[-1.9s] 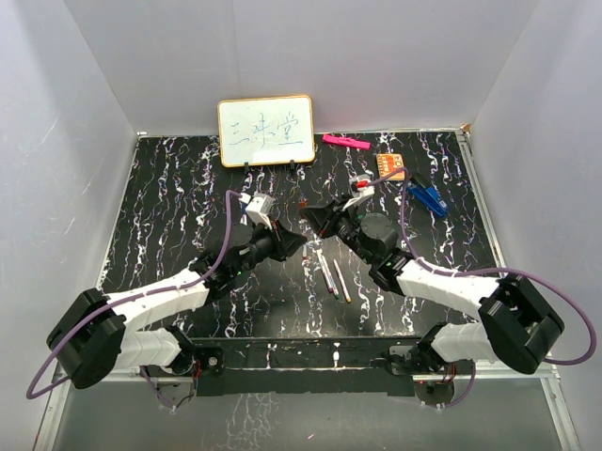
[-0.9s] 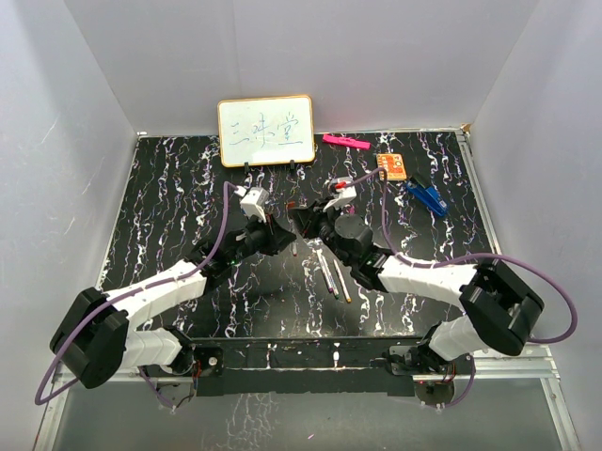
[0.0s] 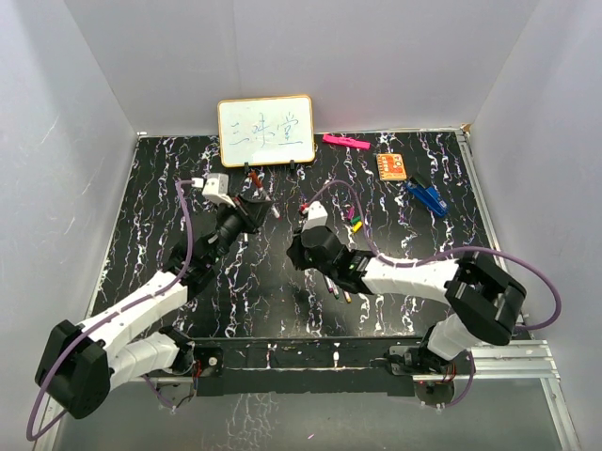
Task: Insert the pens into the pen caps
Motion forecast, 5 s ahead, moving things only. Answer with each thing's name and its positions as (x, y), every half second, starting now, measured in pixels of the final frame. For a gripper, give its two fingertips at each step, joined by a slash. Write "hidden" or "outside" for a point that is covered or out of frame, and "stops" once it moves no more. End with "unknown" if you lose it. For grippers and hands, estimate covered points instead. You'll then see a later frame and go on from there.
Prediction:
white pen with red tip: (266, 197) (264, 207) (262, 217) (258, 226) (261, 224) (266, 219) (266, 218) hidden (266, 218) stops
red pen cap: (255, 179) hidden hidden hidden hidden (266, 201) (266, 201) hidden (266, 201) stops
robot's left gripper: (268, 200)/(270, 200) (261, 208)/(264, 208) (260, 217)/(263, 217) (257, 227)/(260, 227) (253, 229)/(257, 229) (253, 214)/(258, 213) (257, 220)/(268, 218) (300, 251)/(314, 253) (307, 267)/(320, 270) (308, 271)/(321, 275) (315, 268)/(328, 272)
robot's right gripper: (287, 251)/(289, 250) (304, 228)/(320, 227) (327, 222)/(355, 224) (330, 220)/(359, 223) (328, 221)/(362, 224) (330, 220)/(364, 223) (334, 219)/(368, 223) (345, 222)/(379, 228) (349, 221)/(383, 227) stops

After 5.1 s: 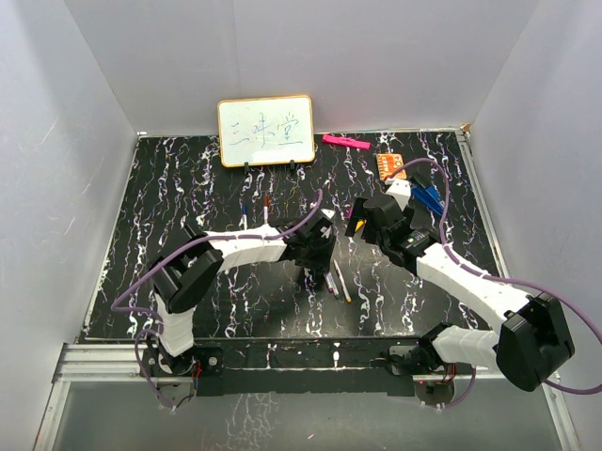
white pen with purple tip: (325, 271) (323, 271) (317, 268) (303, 263) (298, 262) (296, 263) (294, 263) (290, 264) (289, 253) (291, 252) (292, 248)
robot's left gripper: (316, 268)/(329, 271) (316, 267)/(325, 269) (315, 266)/(320, 268) (295, 262)/(301, 266) (290, 262)/(297, 266) (289, 262)/(294, 265) (290, 265)/(293, 267) (285, 265)/(288, 267) (287, 255)/(291, 257) (289, 255)/(292, 256) (291, 250)/(294, 251)
robot's right gripper: (352, 223)/(386, 230) (352, 223)/(385, 230) (352, 222)/(385, 230) (351, 221)/(385, 229) (347, 225)/(380, 232) (346, 227)/(379, 235) (346, 227)/(379, 235) (354, 219)/(387, 229) (341, 202)/(373, 208) (335, 204)/(365, 207) (333, 212)/(363, 215)

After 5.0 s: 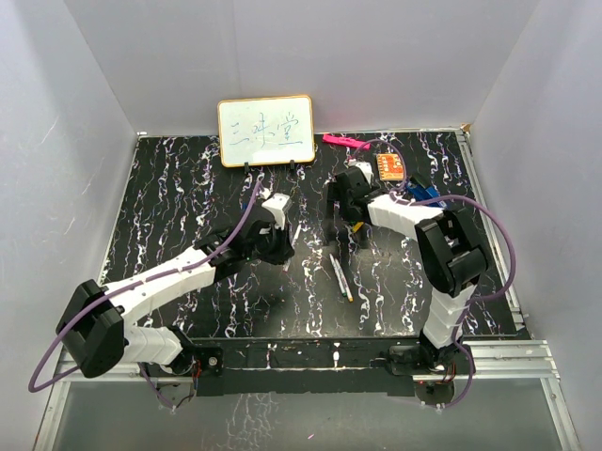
white pen with purple tip: (293, 248) (293, 248) (292, 248) (291, 249) (289, 251) (289, 251) (288, 250) (293, 251) (301, 253) (314, 245) (316, 240)
purple pen cap: hidden (351, 212) (351, 212) (351, 212) hidden (347, 213) (345, 213) (339, 209) (331, 202) (331, 198) (319, 204)
robot's left gripper: (291, 251)/(294, 252) (291, 251)/(294, 252) (290, 252)/(293, 252) (289, 253)/(292, 254) (287, 254)/(291, 255) (287, 254)/(290, 255) (286, 253)/(289, 254) (290, 252)/(293, 252) (300, 255)/(303, 256) (314, 249)/(316, 250) (317, 246)/(318, 247)
robot's right gripper: (333, 213)/(363, 215) (330, 203)/(359, 205) (336, 207)/(357, 209) (339, 211)/(356, 213) (343, 210)/(355, 212) (348, 211)/(350, 211) (346, 210)/(348, 211) (339, 221)/(341, 221) (330, 198)/(332, 198) (331, 195)/(333, 194) (319, 199)/(320, 198)

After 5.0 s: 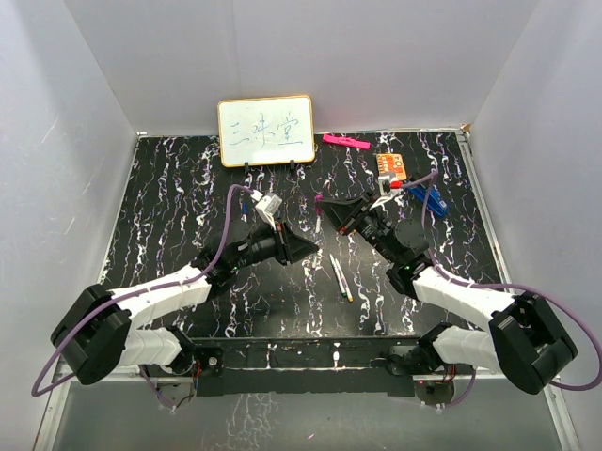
white pen with purple tip: (316, 240) (315, 240) (315, 240) (313, 239) (311, 236) (308, 231) (303, 227) (300, 220) (296, 225) (292, 226) (285, 222)
purple pen cap: (318, 204) (318, 203) (317, 204) (315, 207) (311, 206) (306, 204) (301, 202) (297, 196) (296, 202) hidden hidden
robot's left gripper: (317, 245)/(318, 246) (316, 245)/(318, 246) (315, 243)/(317, 245) (313, 243)/(315, 244) (311, 235)/(313, 236) (306, 228)/(309, 229) (301, 225)/(304, 226) (299, 222)/(301, 223) (297, 222)/(300, 222) (289, 217)/(293, 217) (279, 217)/(282, 217)
robot's right gripper: (319, 199)/(320, 198) (319, 199)/(320, 198) (317, 200)/(319, 199) (315, 203)/(317, 202) (310, 206)/(311, 206) (304, 201)/(305, 201) (300, 203)/(302, 202) (298, 200)/(300, 199) (305, 197)/(315, 196) (325, 194)/(352, 195) (335, 207)/(361, 211)

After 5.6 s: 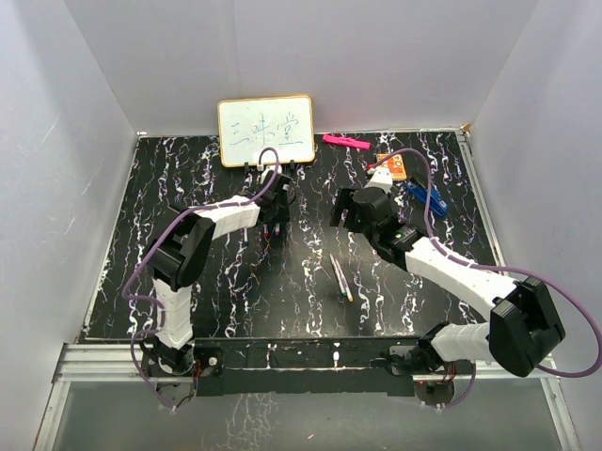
white pen with green tip: (338, 275) (338, 275) (338, 275) (338, 275) (338, 275) (342, 274) (349, 273) (354, 271) (353, 271) (350, 271) (342, 271)
white pen with yellow tip: (344, 280) (344, 280) (344, 280) (344, 280) (344, 280) (349, 279) (356, 277) (361, 275) (365, 274) (364, 272) (354, 271)
robot's left gripper: (274, 217)/(283, 216) (274, 215)/(286, 214) (299, 233)/(313, 235) (315, 267)/(329, 273) (320, 270)/(333, 276) (325, 270)/(339, 275) (328, 268)/(342, 274) (329, 267)/(342, 273) (328, 267)/(342, 273) (329, 267)/(342, 273) (317, 267)/(331, 271)
robot's right gripper: (333, 210)/(359, 213) (337, 220)/(360, 223) (350, 231)/(371, 234) (369, 236)/(387, 242) (376, 238)/(391, 243) (375, 244)/(388, 249) (374, 246)/(386, 250) (367, 268)/(377, 271) (365, 267)/(375, 269) (363, 268)/(370, 269) (355, 265)/(358, 265)

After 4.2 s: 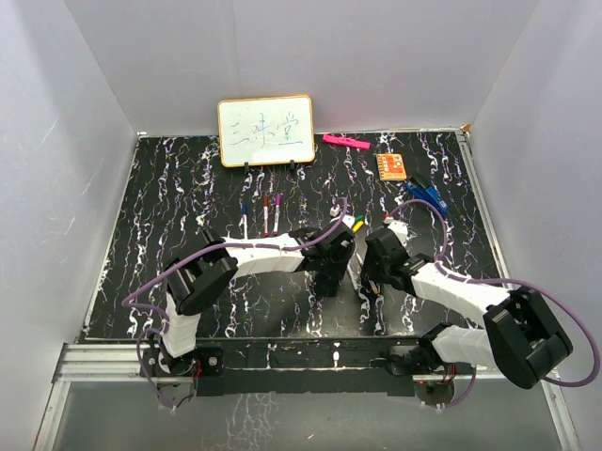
white pen with green tip: (351, 272) (350, 271) (332, 271) (312, 271) (309, 273) (299, 271) (297, 270) (296, 270) (293, 269) (289, 267) (284, 266)
white pen with yellow tip: (367, 273) (362, 272) (346, 270) (329, 269) (334, 268) (337, 268) (345, 268) (356, 268) (359, 268) stops
robot's left gripper: (328, 267)/(342, 273) (326, 267)/(340, 272) (310, 264)/(324, 267) (309, 266)/(323, 268) (298, 272)/(309, 274) (290, 272)/(297, 274) (292, 273)/(297, 274) (292, 275)/(296, 276) (293, 272)/(296, 273) (286, 273)/(290, 274) (280, 266)/(283, 267)
robot's right gripper: (364, 270)/(374, 272) (362, 267)/(364, 267) (345, 263)/(347, 264) (329, 265)/(331, 265) (335, 263)/(337, 264) (339, 263)/(341, 263) (343, 265)/(357, 267) (345, 261)/(362, 263) (347, 228)/(373, 233) (353, 217)/(370, 220) (345, 216)/(358, 218)

